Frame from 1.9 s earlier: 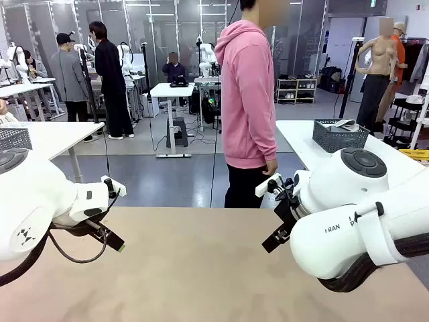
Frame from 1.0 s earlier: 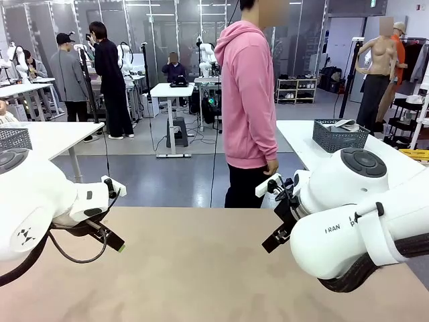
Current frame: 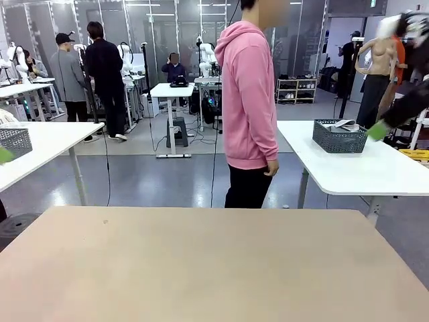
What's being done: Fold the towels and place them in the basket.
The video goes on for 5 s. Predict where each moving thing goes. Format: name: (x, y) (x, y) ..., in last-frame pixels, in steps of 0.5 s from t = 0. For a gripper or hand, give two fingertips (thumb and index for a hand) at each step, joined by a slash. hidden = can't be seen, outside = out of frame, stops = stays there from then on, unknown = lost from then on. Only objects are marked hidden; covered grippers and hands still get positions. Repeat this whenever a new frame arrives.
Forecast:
dark gray plastic basket: (340, 135) (340, 135) (340, 135) (331, 134) (321, 133) (311, 131) (326, 105) (334, 98) (339, 88) (344, 85) (347, 116)
light blue towel: hidden hidden hidden hidden hidden hidden hidden hidden (324, 108) (316, 114) (308, 121)
green towel: hidden hidden hidden hidden hidden hidden hidden (317, 117) (303, 121) (294, 124) (294, 124)
green towel: hidden hidden hidden hidden hidden hidden hidden (319, 114) (307, 120) (300, 124) (300, 124)
gray-blue towel: hidden hidden hidden hidden hidden hidden hidden (328, 111) (321, 120) (316, 127) (316, 128)
light gray towel: (342, 126) (342, 126) (342, 126) (334, 125) (325, 123) (317, 121) (315, 107) (305, 118) (308, 123) (314, 123) (315, 123)
hand on the left: (276, 172)/(268, 176) (281, 170)/(273, 174) (286, 168)/(278, 172) (297, 153)/(292, 159) (309, 138)/(306, 145) (321, 123)/(320, 131) (327, 96)/(333, 103) (338, 90)/(341, 95) (342, 83)/(346, 86) (346, 83)/(351, 85) (353, 112)/(358, 119)
hand on the right: outside outside outside outside outside outside outside outside (318, 76)/(323, 80) (321, 74)/(327, 78) (326, 86)/(332, 91)
robot's left gripper: (17, 164)/outside outside stops
robot's right gripper: (388, 125)/(365, 139) outside outside stops

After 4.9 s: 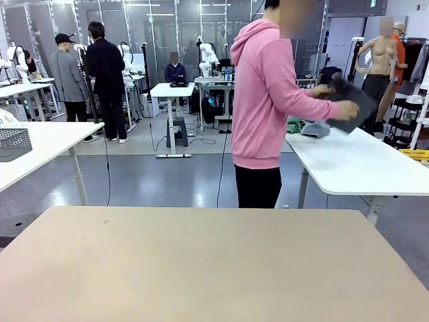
dark gray plastic basket: (349, 105) (337, 158) (379, 162) (385, 162) (391, 162) stops
light blue towel: (308, 121) (309, 120) (309, 120) (309, 120) (309, 120) (309, 120) (309, 119) (302, 122) (293, 124) (259, 140) (234, 154)
hand on the left: (353, 103)/(359, 109) (353, 149)/(357, 158) (267, 191)/(262, 198) (283, 184)/(277, 191) (299, 177)/(292, 183) (296, 175)/(289, 182) (281, 176)/(274, 183) (277, 156)/(273, 163) (275, 131)/(276, 137) (247, 119)/(250, 125) (221, 121)/(225, 128)
hand on the right: (326, 86)/(332, 91) outside (359, 140)/(367, 142) (333, 131)/(339, 131) (307, 122)/(311, 120) (298, 117)/(302, 115) (301, 115)/(305, 115) (300, 105)/(304, 107) (298, 93)/(301, 97) (262, 102)/(262, 109) (233, 118)/(230, 126)

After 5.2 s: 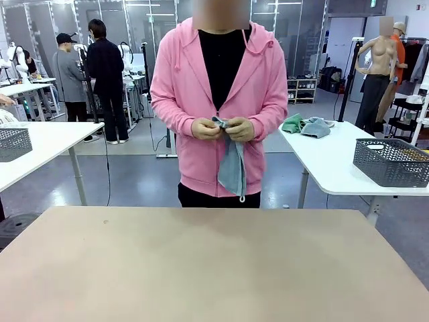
light blue towel: (231, 158) (235, 165) (219, 185) (201, 208) (199, 232) (196, 255) (194, 270) stops
hand on the left: (215, 124)/(221, 131) (206, 125)/(211, 136) (167, 124)/(171, 136) (131, 129)/(134, 141) (140, 164)/(139, 176) (148, 200)/(144, 212) (171, 212)/(166, 224) (215, 191)/(211, 201) (259, 170)/(257, 178) (280, 180)/(276, 186) (297, 193)/(288, 199)
hand on the right: (229, 122)/(225, 130) (264, 138)/(262, 144) (273, 135)/(270, 142) (273, 136)/(269, 144) (261, 171)/(261, 178) (250, 205)/(252, 212) (247, 215)/(251, 221) (256, 186)/(261, 192) (266, 158)/(271, 163) (274, 139)/(277, 145) outside
robot's left gripper: outside outside outside outside outside outside outside outside outside (13, 222)/(22, 185) (48, 254)/(59, 213)
robot's right gripper: outside outside outside outside outside outside outside outside outside/(424, 129) (343, 183)/(341, 220) (320, 206)/(322, 245)

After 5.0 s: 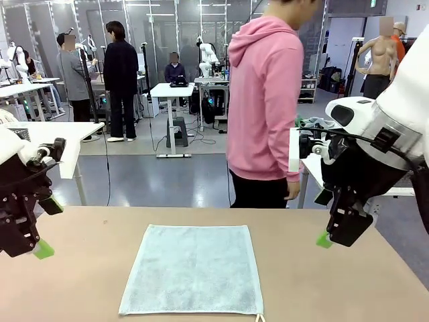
green towel: (293, 123) hidden hidden (296, 115) (297, 121) (300, 132) (300, 143) (305, 140) (316, 141) (331, 146) (324, 148)
hand on the left: (297, 193)/(288, 199) (304, 184)/(294, 190) outside outside outside (313, 108)/(314, 116) (311, 125)/(308, 134) (326, 122)/(324, 129) (330, 127)/(329, 134) (324, 140)/(322, 148) (308, 145)/(304, 154)
hand on the right: outside outside outside (293, 97)/(298, 102) (298, 97)/(302, 102) (304, 97)/(309, 101) outside outside outside outside outside
robot's left gripper: (48, 254)/(59, 213) (49, 254)/(60, 214) (84, 273)/(95, 236) (107, 296)/(117, 261) (117, 312)/(126, 277) (119, 317)/(127, 284) outside/(127, 289) outside/(128, 295) outside/(130, 299) (127, 320)/(128, 315) (129, 317)/(129, 313)
robot's right gripper: (320, 206)/(322, 245) (320, 206)/(322, 245) (290, 236)/(295, 275) (268, 256)/(275, 295) (262, 275)/(266, 312) (260, 283)/(264, 320) (260, 288)/outside (260, 292)/outside (260, 298)/outside (259, 315)/(260, 321) (258, 315)/(258, 318)

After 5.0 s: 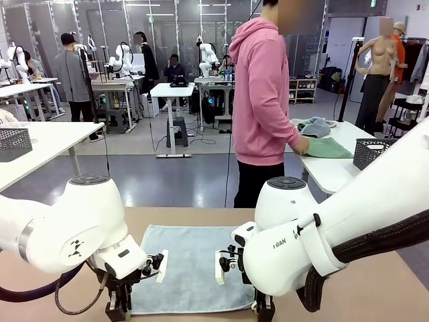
light blue towel: (194, 270) (194, 270) (196, 268) (197, 265) (197, 265) (197, 264) (200, 266) (201, 261) stops
robot's left gripper: (129, 317)/(129, 313) (129, 317)/(130, 313) (131, 298)/(132, 294) (121, 287)/(122, 283) (120, 282)/(121, 277) (123, 276)/(124, 272) (144, 241)/(145, 238) (150, 235)/(151, 233) (153, 236)/(154, 234) (154, 237)/(156, 233) (155, 237)/(158, 225)
robot's right gripper: (258, 315)/(258, 318) (258, 314)/(259, 317) (255, 303)/(256, 306) (265, 282)/(265, 285) (267, 278)/(268, 281) (267, 274)/(267, 277) (258, 261)/(258, 263) (258, 244)/(258, 246) (255, 242)/(256, 244) (251, 240)/(251, 242) (255, 229)/(256, 246)

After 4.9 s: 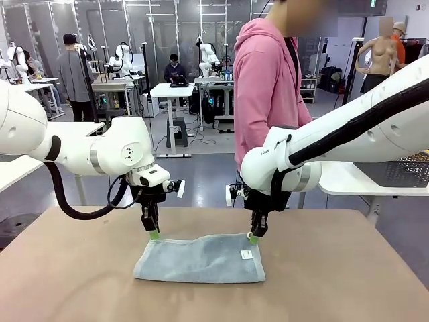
green towel: hidden hidden (334, 163) (338, 167) (342, 171) (342, 171) (342, 171) (342, 171) (342, 171) hidden hidden
green towel: hidden hidden hidden hidden hidden hidden hidden hidden hidden (301, 92) (310, 108)
hand on the left: outside outside outside outside (296, 181)/(289, 186) outside outside outside outside outside (306, 146)/(300, 155)
hand on the right: outside outside (332, 160)/(339, 160) outside outside outside outside outside outside (302, 73)/(304, 77) (310, 77)/(313, 80)
robot's left gripper: (154, 238)/(157, 223) (156, 233)/(159, 217) (157, 234)/(159, 218) (157, 234)/(159, 218) (148, 216)/(143, 203) (98, 202)/(83, 189) (65, 211)/(52, 195) (64, 206)/(50, 191) outside outside outside
robot's right gripper: (254, 231)/(255, 246) (254, 226)/(254, 243) (255, 222)/(254, 241) (255, 223)/(254, 242) (261, 220)/(251, 236) (272, 229)/(248, 240) (273, 235)/(247, 245) (273, 241)/(245, 248) (270, 248)/(241, 245) (277, 260)/(248, 258) (274, 261)/(245, 259)

